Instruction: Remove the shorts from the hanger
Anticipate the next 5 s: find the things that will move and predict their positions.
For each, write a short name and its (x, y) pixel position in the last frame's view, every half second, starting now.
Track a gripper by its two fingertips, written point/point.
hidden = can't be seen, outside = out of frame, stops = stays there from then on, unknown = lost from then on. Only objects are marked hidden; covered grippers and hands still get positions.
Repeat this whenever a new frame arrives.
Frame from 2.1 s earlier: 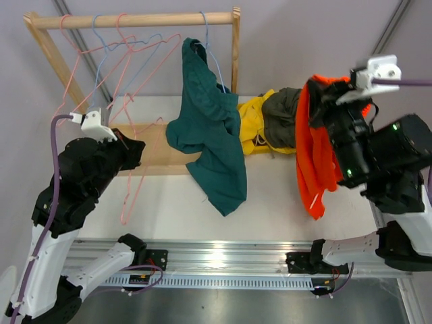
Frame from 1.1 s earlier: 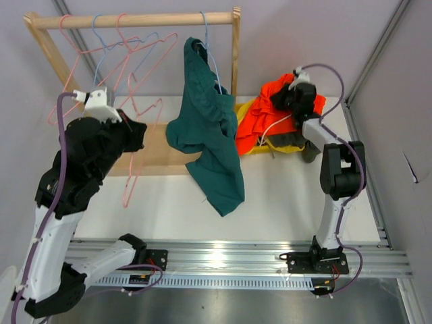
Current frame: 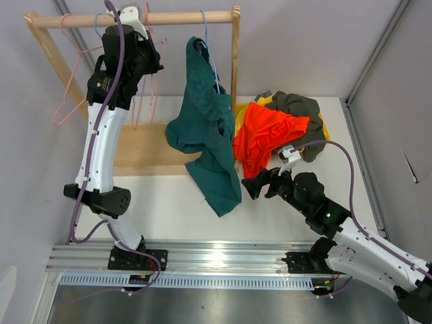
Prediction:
teal shorts: (208, 131) (208, 131) (208, 131) (208, 131) (204, 127) (204, 121) (201, 120) (206, 145) (213, 156) (217, 155) (225, 162)
pink wire hanger: (155, 64) (158, 68) (160, 71) (162, 71) (164, 71) (166, 71) (164, 71) (159, 71) stops
blue wire hanger: (209, 67) (210, 67) (210, 67) (210, 67) (213, 65) (206, 60) (197, 59) (191, 75) (184, 102) (177, 138) (173, 180)
robot's left gripper: (158, 56)/(158, 56) (145, 61)/(172, 55) (176, 61)/(202, 60) (208, 70)/(229, 69) (223, 73)/(223, 73) (218, 64)/(218, 64) (206, 69)/(206, 69) (199, 71)/(199, 71) (200, 92)/(200, 92) (173, 123)/(173, 123) (186, 187)/(186, 187)
robot's right gripper: (243, 179)/(262, 172) (254, 178)/(275, 171) (262, 178)/(283, 172) (266, 180)/(287, 175) (264, 181)/(285, 176) (215, 163)/(237, 148) (194, 150)/(197, 148) (203, 213)/(203, 213) (213, 184)/(213, 184) (239, 125)/(239, 125) (243, 122)/(243, 122)

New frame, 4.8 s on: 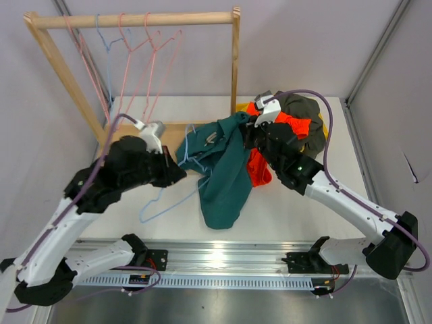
teal shorts: (222, 165) (230, 156) (280, 107) (277, 107) (276, 124) stops
blue wire hanger: (178, 181) (163, 177) (160, 176) (159, 174) (171, 134) (175, 84) (177, 56) (176, 67) (176, 67) (177, 67) (180, 66)
robot's left gripper: (185, 175)/(185, 175) (169, 171)/(169, 171) (165, 170)/(165, 170) (165, 169)/(165, 169) (180, 129)/(180, 129) (174, 64)/(174, 64) (187, 57)/(187, 57) (180, 75)/(189, 73) (142, 126)/(167, 125) (125, 176)/(149, 170) (123, 173)/(145, 165)
robot's right gripper: (242, 124)/(242, 124) (254, 120)/(254, 120) (308, 18)/(308, 18) (300, 20)/(300, 20) (268, 112)/(287, 117) (265, 137)/(287, 140) (270, 159)/(293, 160) (269, 163)/(293, 163) (280, 158)/(306, 156) (292, 170)/(315, 170) (284, 175)/(307, 173)

